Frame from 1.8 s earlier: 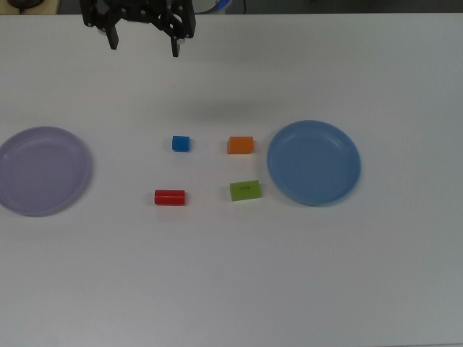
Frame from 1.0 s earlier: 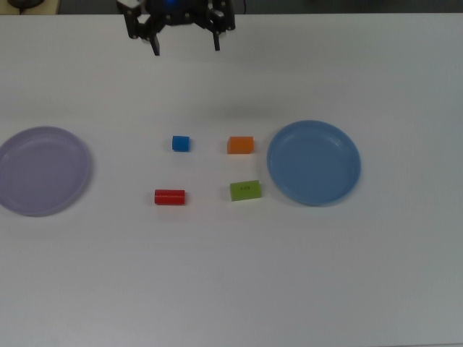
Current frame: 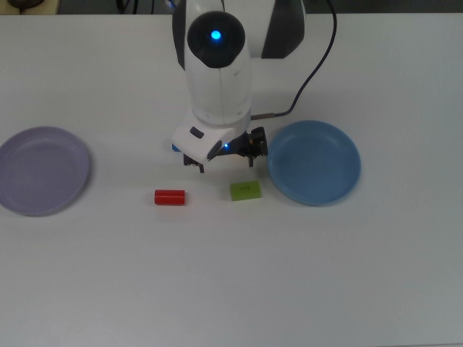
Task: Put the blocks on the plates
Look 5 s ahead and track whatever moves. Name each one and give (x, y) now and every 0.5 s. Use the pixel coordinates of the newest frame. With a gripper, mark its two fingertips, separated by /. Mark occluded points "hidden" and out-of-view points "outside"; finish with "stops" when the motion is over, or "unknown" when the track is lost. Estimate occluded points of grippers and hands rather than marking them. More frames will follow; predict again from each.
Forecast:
green rectangular block: (245, 190) (245, 190) (245, 190) (246, 191) (243, 192) (281, 179) (303, 171) stops
gripper: (204, 168)/(248, 163) (214, 177)/(256, 173) (220, 188)/(261, 184) (228, 188)/(263, 186) (227, 190)/(256, 189) (264, 175)/(293, 173) (293, 166)/(321, 163) (282, 164)/(322, 161) (222, 150)/(265, 146) (215, 138)/(255, 134) (216, 142)/(254, 136)

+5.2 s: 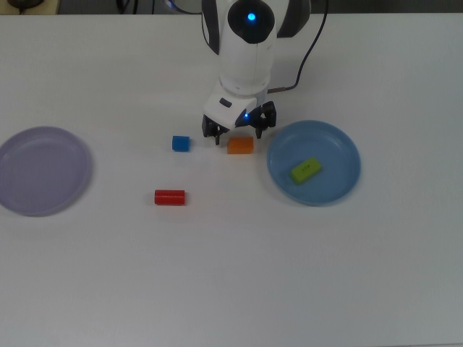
orange rectangular block: (240, 145) (240, 146) (243, 144) (302, 129) (294, 147) stops
red cylinder block: (170, 197) (170, 197) (170, 197) (170, 197) (170, 197) (170, 197) (170, 197) (170, 197) (167, 200) (101, 184) (55, 173)
gripper: (220, 142)/(257, 136) (228, 147)/(250, 144) (230, 146)/(253, 142) (287, 131)/(309, 127) (285, 146)/(316, 141) (235, 153)/(277, 151) (145, 168)/(188, 168) (154, 195)/(195, 195) (159, 206)/(189, 207) (94, 191)/(125, 194) (36, 174)/(66, 177)

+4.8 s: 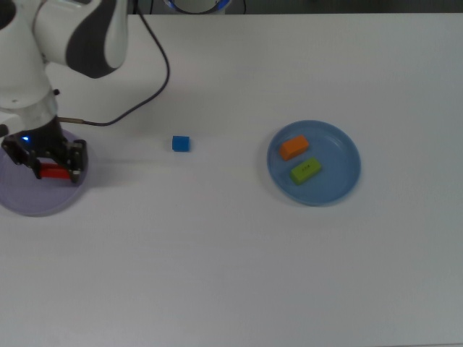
red cylinder block: (56, 171) (55, 177) (60, 177) (60, 177) (60, 177) (60, 177) (60, 177) (58, 183) (50, 194) stops
small blue cube: (181, 144) (181, 144) (181, 144) (181, 144) (181, 144) (179, 144) (112, 143) (60, 163) (45, 171) stops
gripper: (43, 176)/(74, 179) (35, 177)/(68, 181) (57, 160)/(99, 162) (150, 136)/(191, 134) (165, 136)/(196, 135) (171, 145)/(188, 145) (110, 145)/(128, 147) (49, 161)/(67, 163) (32, 168)/(59, 171) (44, 159)/(89, 166) (133, 137)/(178, 147)

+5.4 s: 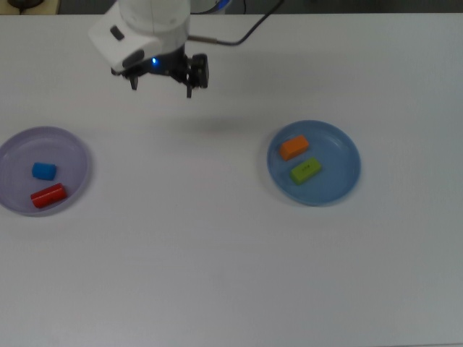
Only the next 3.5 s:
gripper: (137, 85)/(187, 92) (135, 57)/(189, 64) (134, 49)/(189, 58) (128, 35)/(184, 46) (131, 31)/(188, 33) (133, 31)/(190, 31) (133, 31)/(190, 31) (139, 30)/(195, 29)

